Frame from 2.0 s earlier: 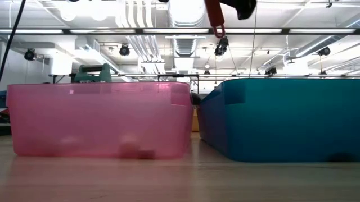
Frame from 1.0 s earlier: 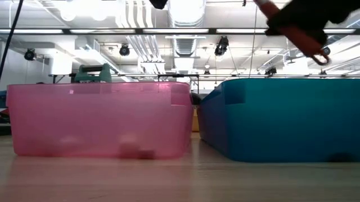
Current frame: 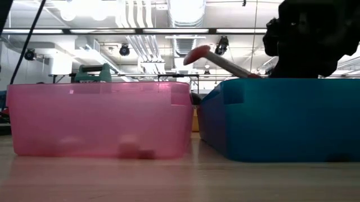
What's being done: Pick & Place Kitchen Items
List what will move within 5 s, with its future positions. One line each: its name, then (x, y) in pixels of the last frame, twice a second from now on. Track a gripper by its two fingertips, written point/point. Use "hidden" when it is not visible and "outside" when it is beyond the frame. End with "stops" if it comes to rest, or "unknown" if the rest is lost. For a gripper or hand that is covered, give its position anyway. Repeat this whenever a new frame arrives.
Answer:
robot's left gripper: outside outside outside (158, 14)/(157, 10) (118, 49)/(115, 50) (111, 54)/(109, 51) (103, 59)/(99, 53) (98, 68)/(92, 63) (98, 67)/(91, 63) (97, 67)/(89, 63) (96, 68)/(86, 63)
robot's right gripper: (262, 98)/(263, 100) (262, 108)/(266, 117) (252, 56)/(253, 72) (242, 11)/(240, 21) outside outside outside outside outside outside outside

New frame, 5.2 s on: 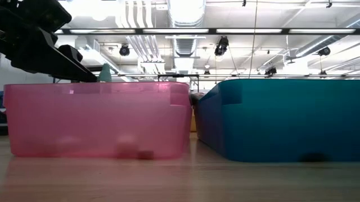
yellow-handled metal utensil: hidden hidden hidden hidden (334, 15) (274, 34) (214, 53) (193, 62) (196, 84) hidden hidden
robot's right gripper: outside outside outside outside outside (307, 57)/(306, 57) (237, 61)/(237, 61) (204, 69)/(204, 69) (207, 89)/(207, 89) (199, 105)/(199, 105) (202, 119)/(202, 119)

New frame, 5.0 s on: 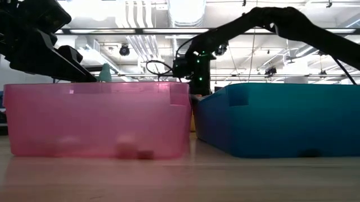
robot's left gripper: (95, 70)/(84, 65) (95, 70)/(84, 65) (95, 70)/(84, 65) (95, 70)/(84, 65) (95, 70)/(84, 65) (95, 70)/(84, 65) (95, 70)/(84, 65) (95, 70)/(84, 65) (95, 70)/(84, 65) (84, 86)/(71, 86) (82, 68)/(69, 59)
robot's right gripper: (202, 119)/(202, 119) (203, 118)/(204, 117) (198, 89)/(200, 90) (193, 36)/(193, 38) (229, 27)/(229, 27) (248, 42)/(248, 42) (265, 62)/(265, 62) (280, 96)/(280, 96) (278, 70)/(278, 70) stops

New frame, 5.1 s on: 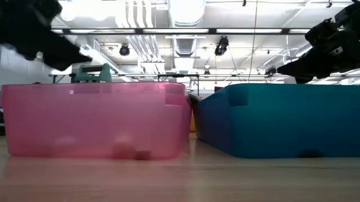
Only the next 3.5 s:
robot's left gripper: (89, 51)/(77, 40) (85, 29)/(66, 18) (84, 42)/(66, 34) (82, 57)/(66, 51) stops

